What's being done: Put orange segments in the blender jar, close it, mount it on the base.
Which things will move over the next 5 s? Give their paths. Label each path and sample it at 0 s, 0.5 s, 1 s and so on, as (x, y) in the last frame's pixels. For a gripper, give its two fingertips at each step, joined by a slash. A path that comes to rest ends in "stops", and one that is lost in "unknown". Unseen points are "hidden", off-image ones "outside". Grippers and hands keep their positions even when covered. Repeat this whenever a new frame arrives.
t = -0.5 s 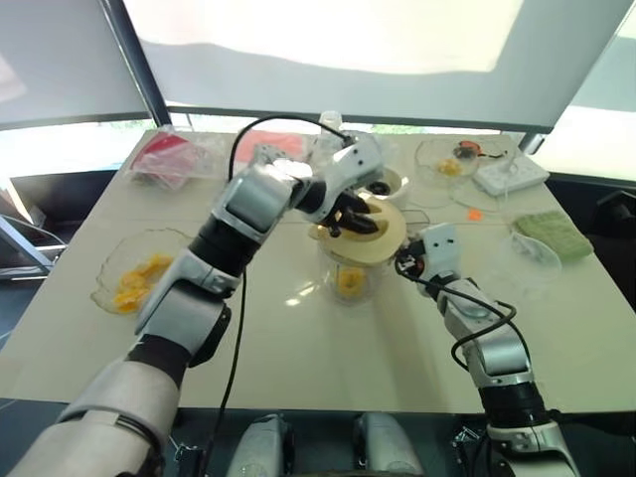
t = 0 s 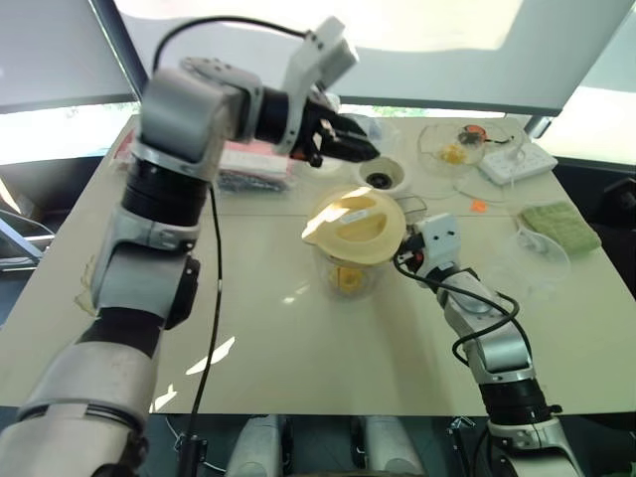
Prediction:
clear blender jar: (353, 256) (398, 189) (443, 122) (428, 110) (416, 115) (416, 122) (415, 129) (400, 127) (387, 125) (380, 123) (374, 120)
beige blender lid: (357, 226) (417, 144) (478, 63) (455, 48) (437, 54) (437, 65) (436, 75) (414, 73) (399, 72) (388, 67) (380, 62)
left gripper: (380, 154)/(367, 136) (330, 183)/(318, 166) (281, 213)/(269, 196) (279, 232)/(265, 215) (282, 241)/(268, 224) (282, 243)/(268, 227) (282, 245)/(268, 230) (281, 244)/(267, 229) (285, 245)/(271, 230) stops
right gripper: (395, 238)/(402, 233) (445, 183)/(453, 176) (495, 127)/(504, 120) (472, 112)/(481, 105) (456, 116)/(464, 109) (456, 126)/(464, 119) (456, 136)/(464, 128) (441, 127)/(449, 120) (426, 124)/(435, 117) (416, 136)/(431, 130) (405, 150)/(428, 145)

